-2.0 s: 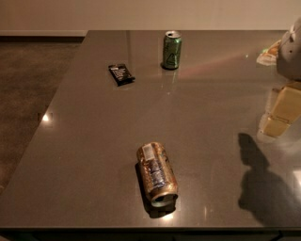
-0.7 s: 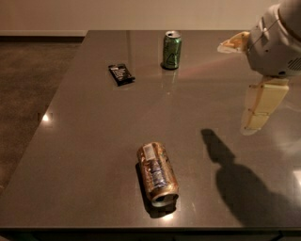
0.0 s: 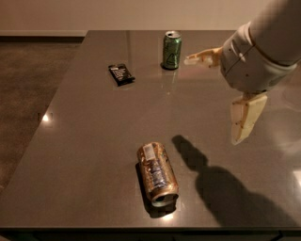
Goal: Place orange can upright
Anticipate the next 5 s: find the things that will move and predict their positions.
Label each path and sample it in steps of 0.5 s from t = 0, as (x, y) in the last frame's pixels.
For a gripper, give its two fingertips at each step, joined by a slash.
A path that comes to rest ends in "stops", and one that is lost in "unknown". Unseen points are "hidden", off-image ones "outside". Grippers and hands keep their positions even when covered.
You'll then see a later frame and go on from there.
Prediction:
robot gripper: (185, 61)/(235, 143) (169, 82)/(235, 148) (154, 102)/(234, 153) (140, 125)/(233, 159) (130, 142)/(227, 166) (121, 152)/(220, 170) (116, 155)/(212, 171) (120, 164)/(215, 173) (120, 173)/(214, 177) (119, 179)/(213, 180) (131, 180)/(200, 179)

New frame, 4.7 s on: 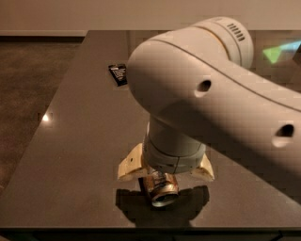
orange can: (158, 174) (162, 175) (161, 166) (156, 154) (152, 142) (146, 122) (147, 108) (152, 101) (149, 103) (141, 108) (137, 111)
robot gripper: (119, 179)/(212, 180) (137, 180)/(194, 179) (141, 170)/(184, 172) (137, 155)/(178, 163) (133, 140)/(172, 153) (134, 108)/(161, 134) (141, 91)/(155, 120) (150, 83)/(152, 111) (150, 86)/(146, 110) (144, 91)/(138, 114) (141, 95)/(133, 118)

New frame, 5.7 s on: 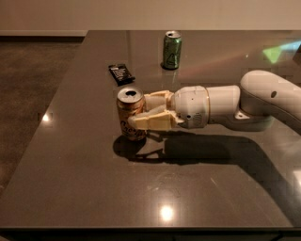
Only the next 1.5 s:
robot gripper: (139, 99)/(129, 121) (139, 101)/(130, 122) (140, 102)/(131, 123) (140, 96)/(131, 133)

